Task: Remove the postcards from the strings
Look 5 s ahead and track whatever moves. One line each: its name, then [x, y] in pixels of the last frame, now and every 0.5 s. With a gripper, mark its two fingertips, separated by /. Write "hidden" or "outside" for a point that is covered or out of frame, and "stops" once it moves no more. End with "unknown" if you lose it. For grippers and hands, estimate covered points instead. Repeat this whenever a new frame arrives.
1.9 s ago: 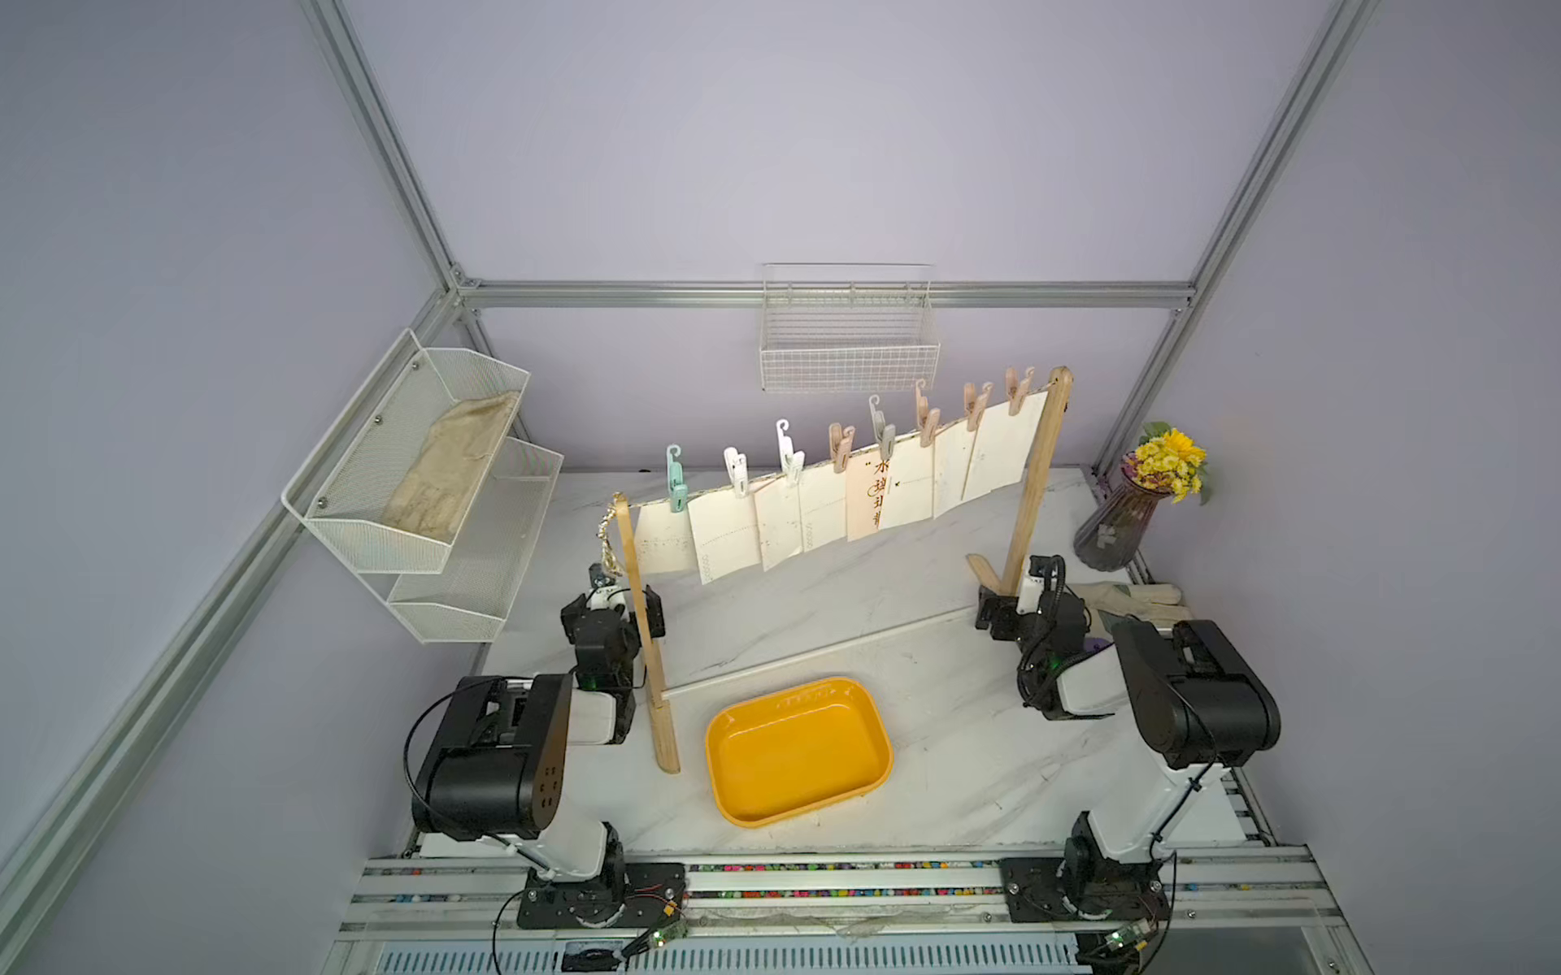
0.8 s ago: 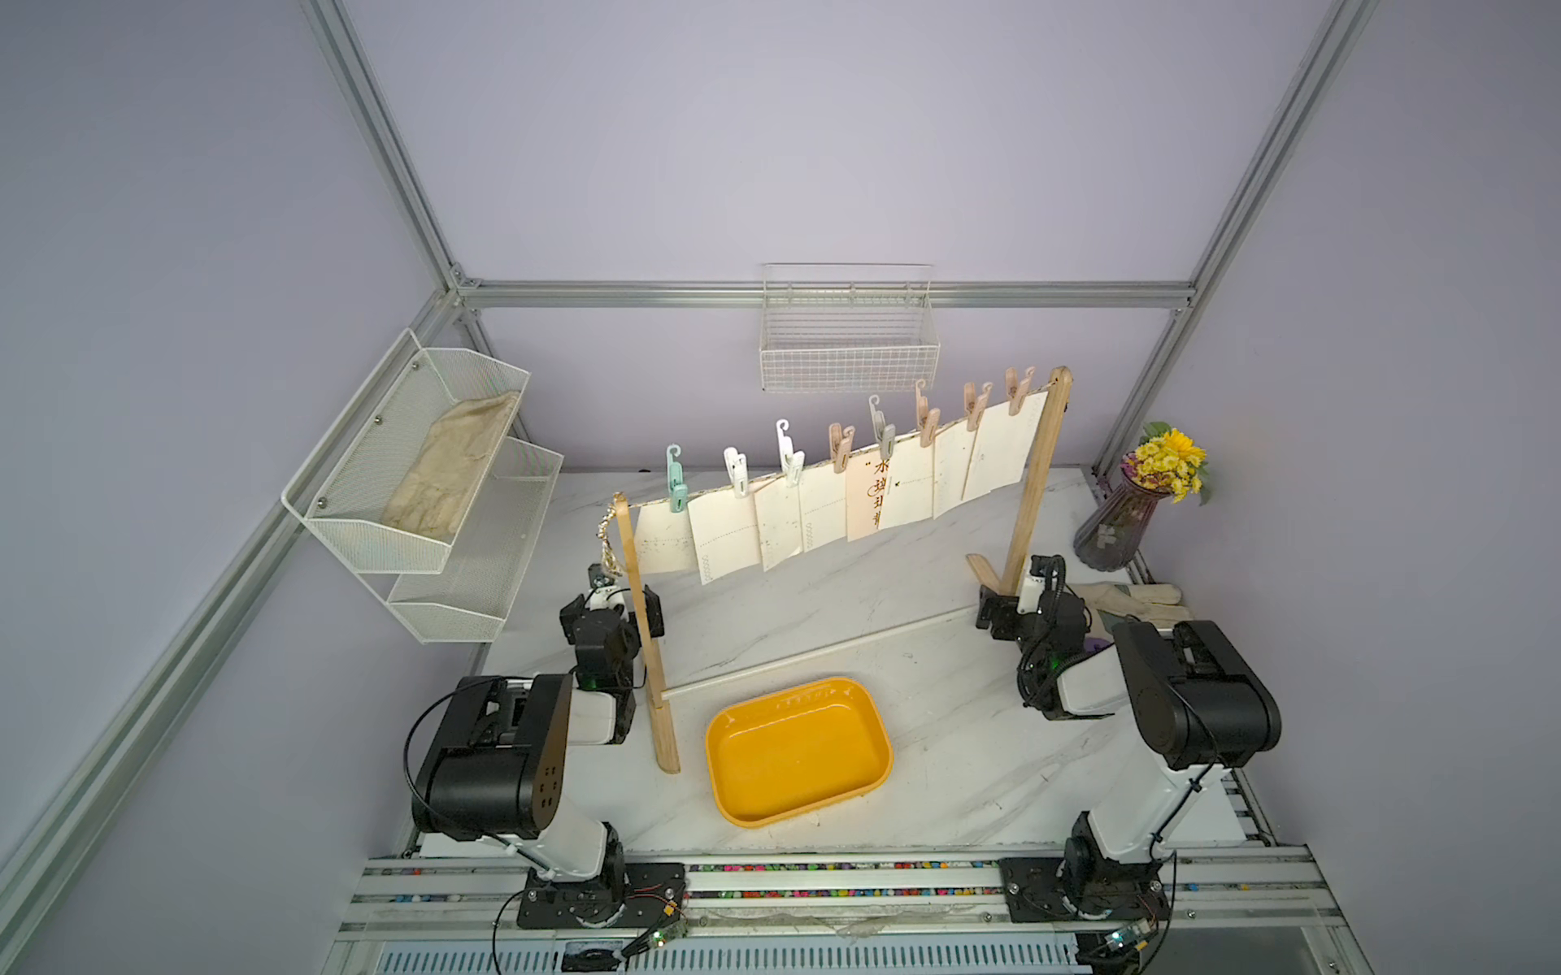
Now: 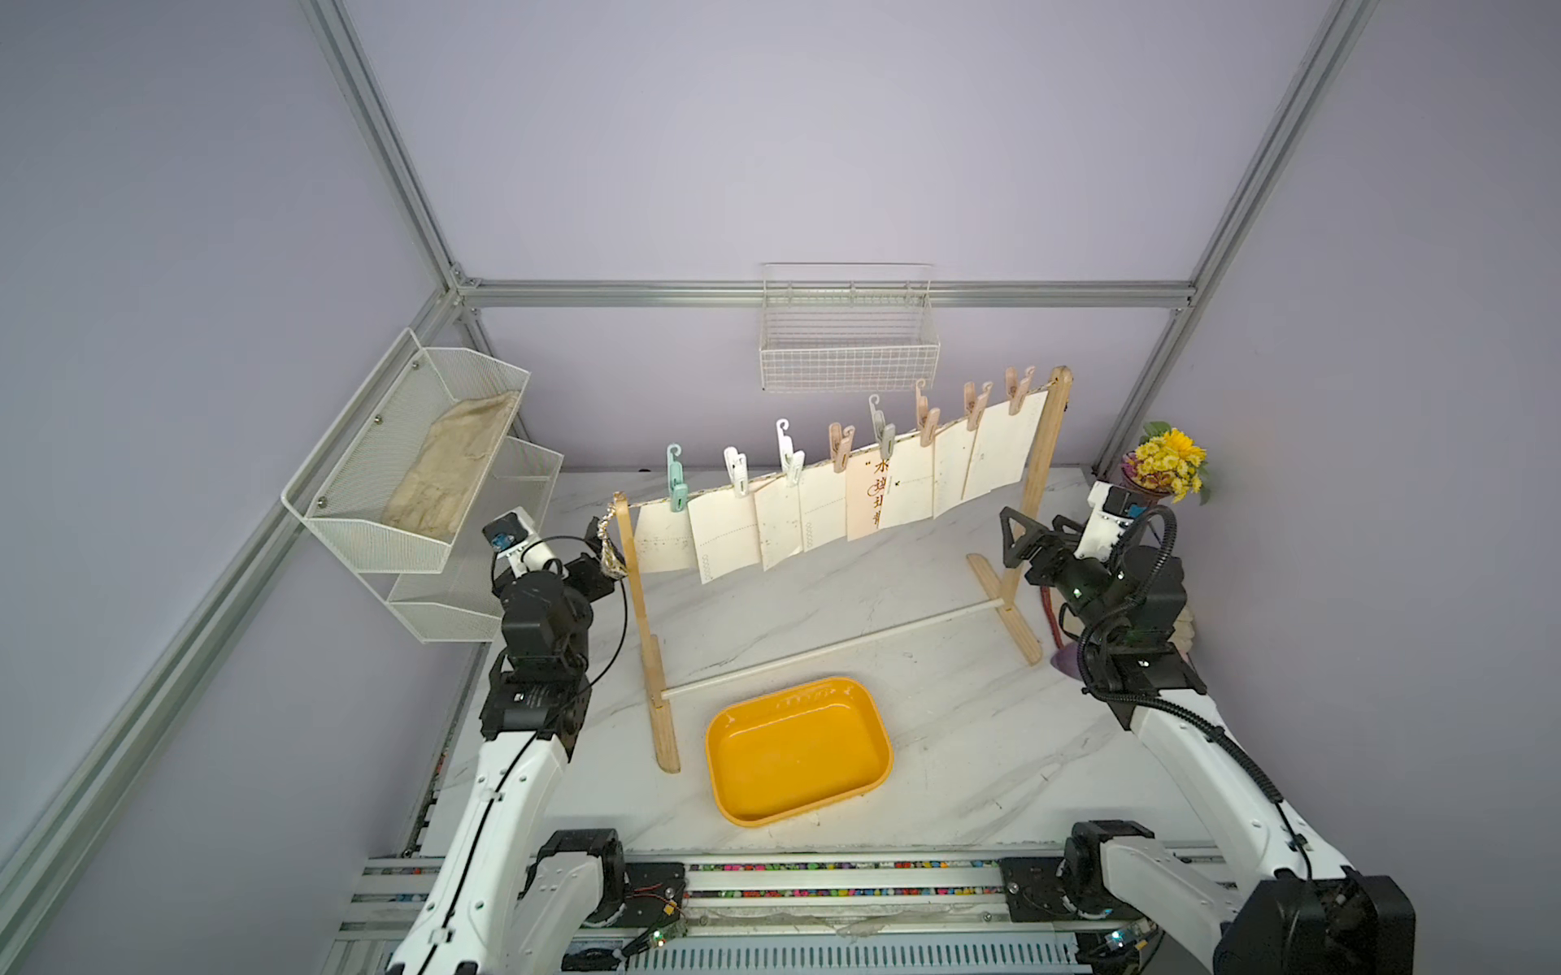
wooden string rack: [837, 570] [837, 570] [837, 570] [832, 568] [826, 563] [829, 552] [842, 537] [853, 535] [830, 560] [830, 566] [849, 558]
cream postcard: [1002, 446] [1002, 446] [1002, 446] [998, 444] [992, 442] [998, 441] [1008, 440] [1016, 447] [1002, 472] [1001, 483] [1010, 483]
pink clothespin: [1017, 390] [1017, 390] [1017, 390] [1012, 388] [1009, 388] [1013, 383] [1026, 380] [1036, 392] [1020, 412] [1019, 422] [1032, 427]
robot's left gripper: [533, 552]/[598, 522] [490, 576]/[565, 540] [486, 585]/[566, 553] [483, 589]/[563, 556] [484, 589]/[563, 556] [483, 592]/[563, 558] [464, 604]/[545, 570] [617, 561]/[683, 577] [679, 567]/[731, 599] [725, 577]/[766, 627] [834, 567]/[862, 633]
robot's right gripper: [1007, 511]/[1055, 520] [1002, 521]/[1049, 531] [997, 536]/[1035, 538] [1000, 534]/[1021, 534] [1007, 538]/[1017, 537] [1019, 538]/[1029, 538] [1024, 546]/[1035, 547] [1033, 563]/[1043, 566] [1013, 588]/[1024, 589] [1025, 593]/[1036, 595] [1008, 596]/[1047, 606]

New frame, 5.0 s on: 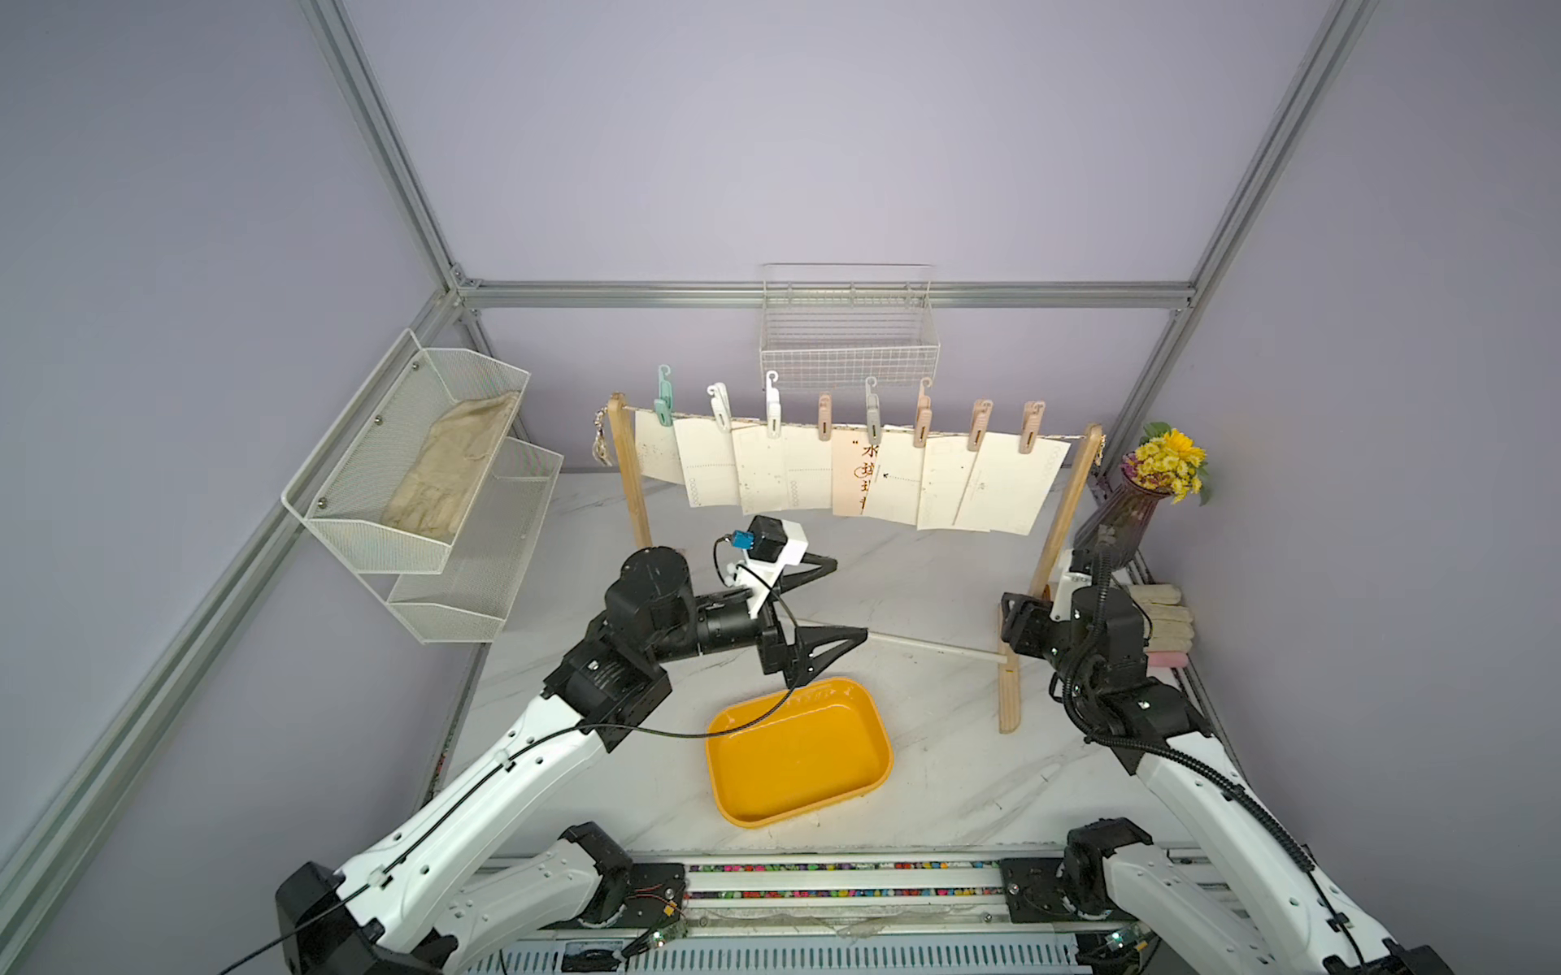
cream postcard: [1010, 483] [1010, 484] [1009, 484] [1008, 481] [1008, 477] [1009, 473] [1010, 469] [1010, 465] [1010, 461] [1010, 459] [1007, 448]
cream postcard: [961, 480] [961, 483] [961, 483] [961, 479] [962, 475] [963, 470] [964, 466] [965, 463] [966, 459] stops
robot's left gripper: [834, 567]/[862, 633] [912, 516]/[945, 580] [940, 507]/[975, 563] [938, 479]/[979, 538] [958, 475]/[991, 527] [956, 469]/[985, 509] [956, 460]/[972, 480] [949, 448]/[960, 462] [955, 451]/[968, 470] [972, 470]/[976, 476] [969, 449]/[972, 454]
robot's right gripper: [1008, 596]/[1047, 606] [1023, 581]/[1059, 575] [1038, 438]/[1068, 437] [1126, 354]/[1109, 427] [1054, 380]/[1047, 459] [1053, 389]/[1045, 470] [1036, 392]/[1032, 472] [1026, 395]/[1025, 473] [1053, 381]/[1044, 455] [1044, 390]/[1037, 452] [1032, 399]/[1029, 453]

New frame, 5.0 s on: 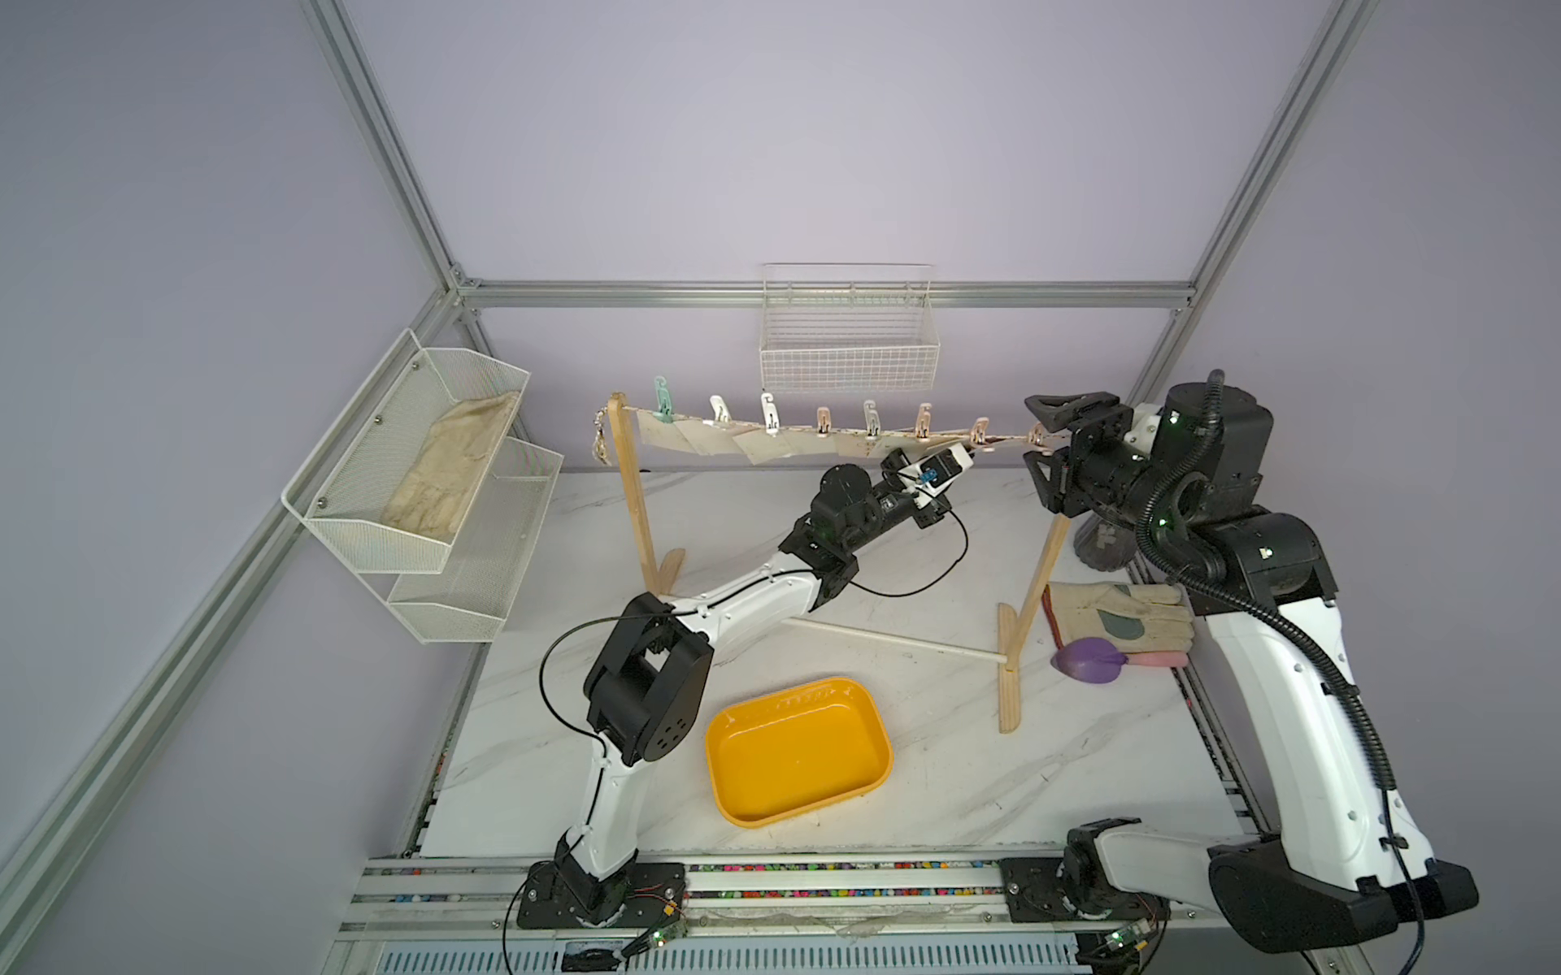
cream postcard: [1007, 448] [1005, 441] [1000, 438] [996, 441] [991, 466] [978, 500] [898, 528] [712, 567] hidden hidden [652, 631]
cream postcard: [966, 448] [966, 444] [966, 442] [966, 443] [964, 458] [961, 475] stops
pink clothespin: [1034, 436] [1034, 441] [1032, 439] [1029, 440] [1025, 447] [1026, 447] [1001, 495] [884, 622] [830, 694] [811, 726] [819, 723]
robot's left gripper: [969, 449]/[972, 454] [958, 443]/[961, 447] [955, 441]/[957, 444] [953, 443]/[955, 445] [950, 491]/[951, 492] [949, 514]/[950, 516] [884, 575]/[886, 577] [695, 626]/[697, 626] [649, 697]/[652, 697] [646, 722]/[648, 722] [665, 710]/[667, 709]
robot's right gripper: [1032, 400]/[1029, 453] [1024, 416]/[1023, 450] [1023, 422]/[1022, 446] [1022, 425]/[1022, 443] [1019, 446]/[1019, 462] [1029, 454]/[1030, 469] [993, 490]/[996, 499] [881, 631]/[887, 633] [810, 716]/[832, 706] [839, 697]/[880, 684] [884, 720]/[927, 710]

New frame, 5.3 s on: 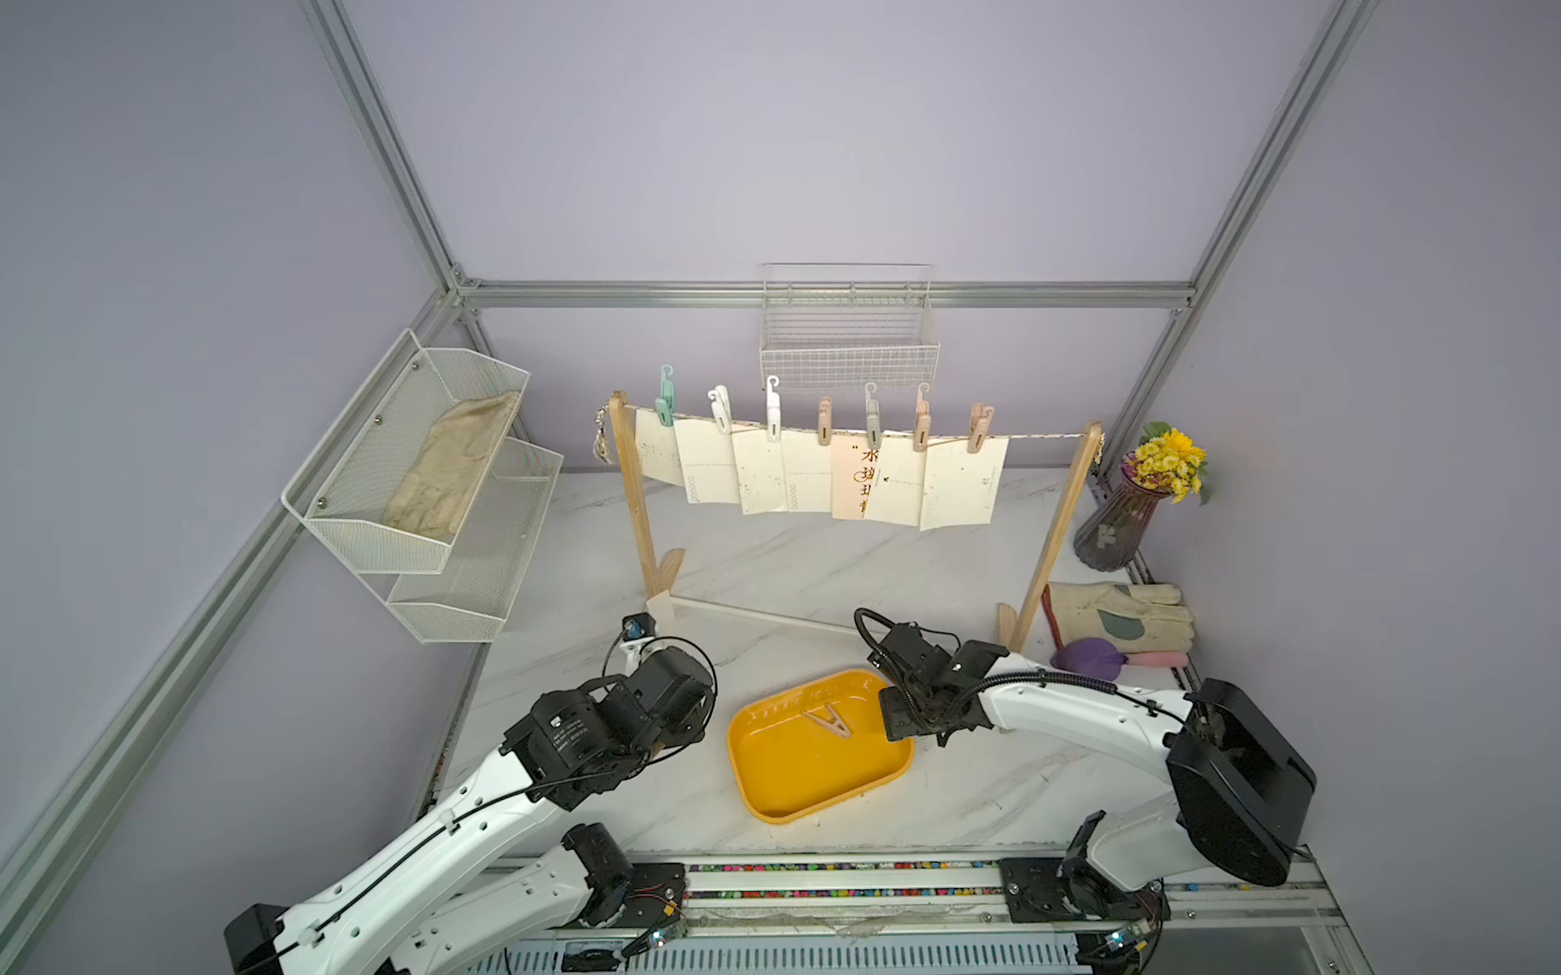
yellow tray: [820, 746] [866, 729] stops
cream postcard: [656, 626] [668, 631] hidden [715, 743] stops
cream postcard: [961, 480] [961, 480] [961, 480] [961, 480] [961, 480] [961, 480] [961, 477] [961, 475] [960, 461] [959, 445] [957, 443]
pink clothespin: [829, 719] [871, 707] stops
robot's left gripper: [675, 702]/[677, 702] [692, 716]/[694, 716] [720, 754]/[722, 754] [668, 747]/[711, 747] [763, 608]/[799, 637] [891, 543]/[910, 572] [915, 484]/[941, 513] [931, 481]/[942, 495] [934, 465]/[935, 467] [925, 451]/[926, 452] [924, 446]/[926, 448]
robot's right gripper: [892, 717]/[934, 710] [940, 687]/[989, 690] [934, 649]/[988, 649] [930, 651]/[989, 650] [913, 596]/[963, 588] [965, 456]/[1007, 483] [971, 435]/[1010, 471] [983, 431]/[1015, 483] [970, 429]/[995, 492] [981, 412]/[999, 471] [970, 418]/[983, 465]

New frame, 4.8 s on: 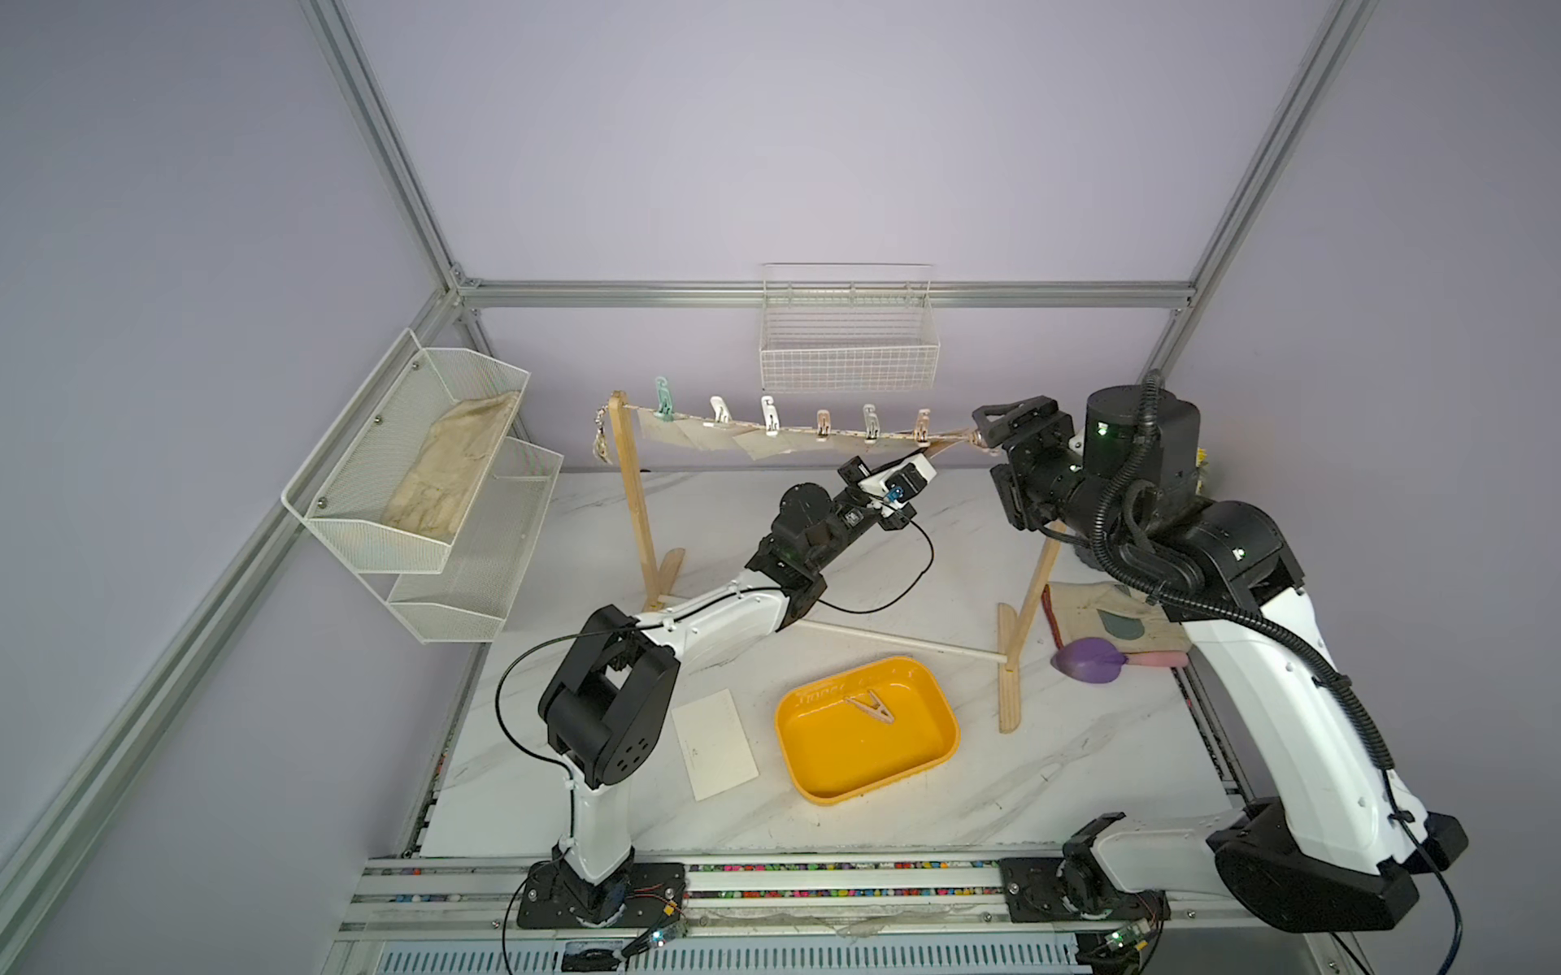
cream postcard: [959, 444] [954, 441] [949, 431] [949, 429] [947, 439] [933, 480] [877, 494] [763, 558] [699, 628] [695, 646] hidden
pink clothespin: [983, 434] [980, 434] [980, 434] [983, 434] [989, 428] [996, 438] [966, 494] [934, 587] [928, 671] [901, 744] [896, 746]
robot's left gripper: [925, 447]/[926, 449] [923, 442]/[924, 444] [917, 433]/[918, 435] [916, 433]/[917, 435] [922, 438]/[923, 439] [923, 484]/[924, 486] [877, 521]/[879, 522] [754, 588]/[756, 589] [698, 662]/[700, 662] [697, 679]/[699, 679] [657, 731]/[659, 730]
robot's right gripper: [981, 411]/[995, 467] [968, 421]/[976, 457] [977, 421]/[983, 451] [980, 426]/[984, 445] [994, 422]/[998, 437] [1007, 427]/[1011, 441] [968, 482]/[974, 493] [933, 583]/[942, 588] [920, 669]/[933, 675] [907, 684]/[949, 697] [884, 632]/[926, 641]

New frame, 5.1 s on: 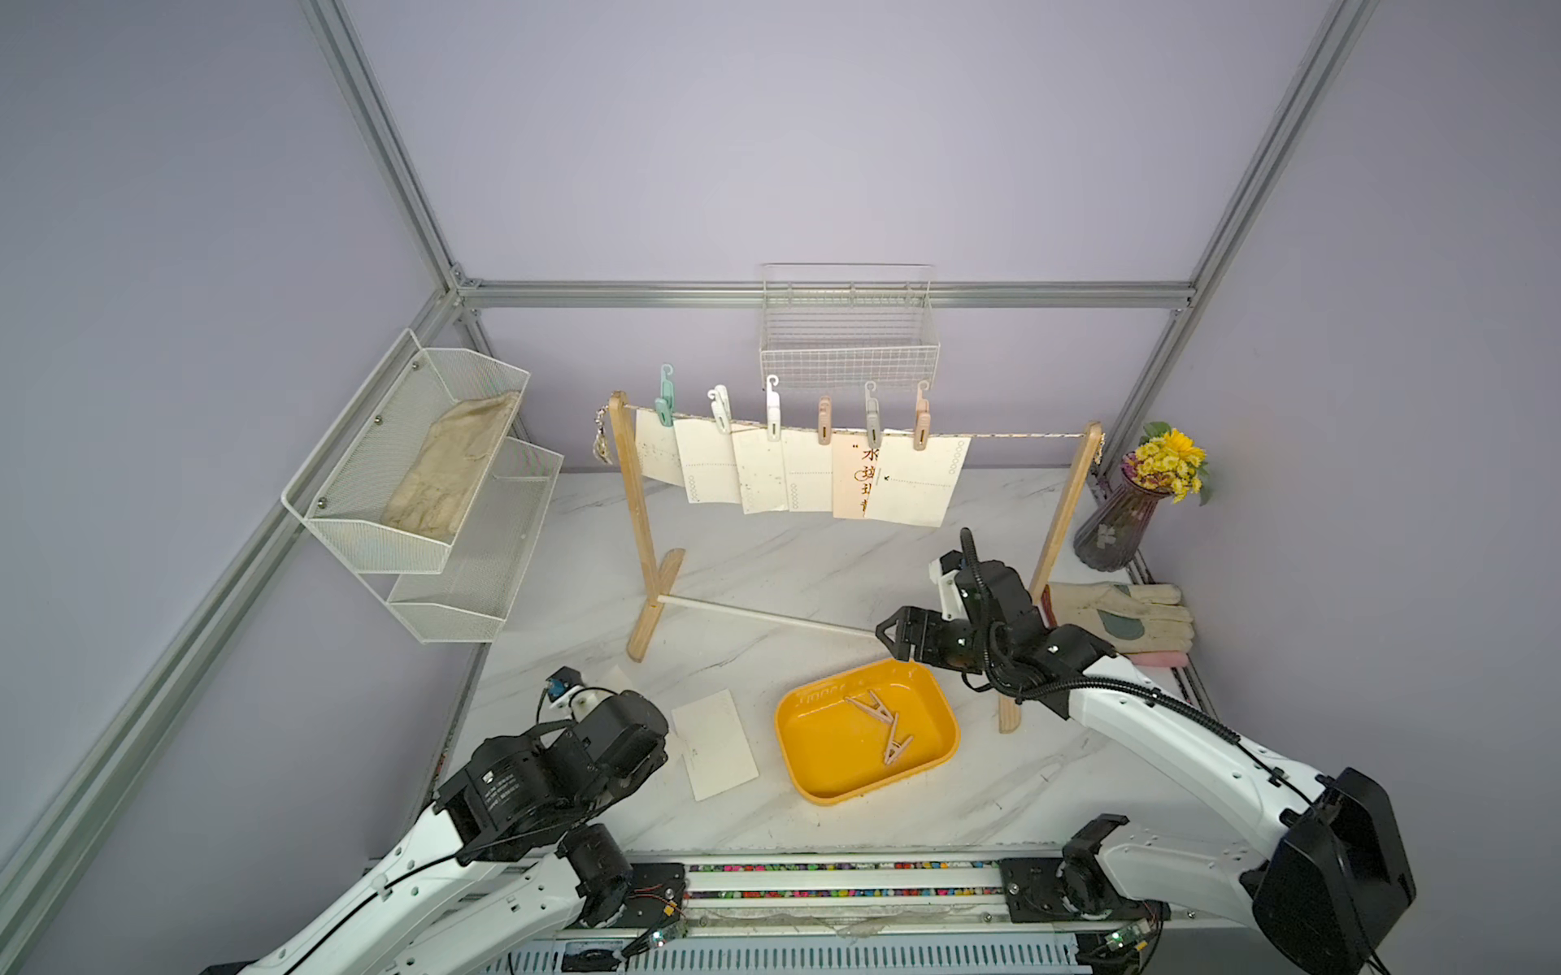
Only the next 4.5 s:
robot's left gripper: [643, 745]/[645, 743] [643, 773]/[644, 771] [676, 774]/[676, 772] [678, 783]/[689, 749] [695, 622]/[737, 611] [833, 507]/[874, 550] [841, 455]/[872, 492] [800, 458]/[841, 497] [856, 495]/[882, 537] [863, 478]/[894, 511]
robot's right gripper: [878, 631]/[920, 640] [873, 625]/[914, 632] [874, 622]/[915, 629] [874, 619]/[919, 627] [875, 612]/[915, 610] [924, 488]/[945, 507] [946, 408]/[958, 451] [942, 400]/[958, 445] [937, 405]/[959, 447] [927, 395]/[952, 434]

